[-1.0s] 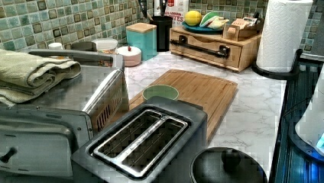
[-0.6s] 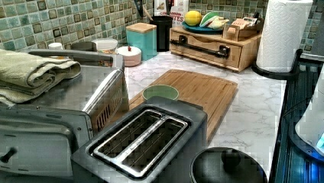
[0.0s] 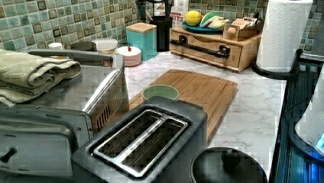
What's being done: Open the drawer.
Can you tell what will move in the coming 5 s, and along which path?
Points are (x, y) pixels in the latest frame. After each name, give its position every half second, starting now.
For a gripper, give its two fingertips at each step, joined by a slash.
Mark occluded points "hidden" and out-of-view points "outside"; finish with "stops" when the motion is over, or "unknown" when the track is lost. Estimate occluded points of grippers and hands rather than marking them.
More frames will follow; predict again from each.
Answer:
wooden drawer with black handle: (216, 45) (216, 45) (216, 45) (216, 45) (216, 45) (216, 45) (216, 45) (216, 45) (216, 45) (215, 46) (209, 48)
black two-finger gripper: (143, 22)/(168, 19) (159, 24)/(179, 19) (169, 25)/(188, 18) (177, 29)/(192, 22) (183, 40)/(195, 32) (189, 52)/(200, 44) (188, 54)/(200, 47) (188, 61)/(201, 51) (192, 69)/(204, 58) (189, 70)/(201, 60) (182, 73)/(195, 62)

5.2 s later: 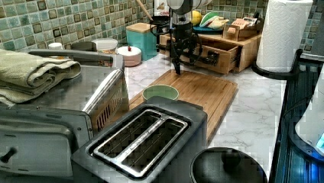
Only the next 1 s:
wooden drawer with black handle: (207, 49) (197, 53) (191, 55)
black two-finger gripper: (179, 74)/(192, 63) (167, 80)/(181, 68) (157, 82)/(174, 71)

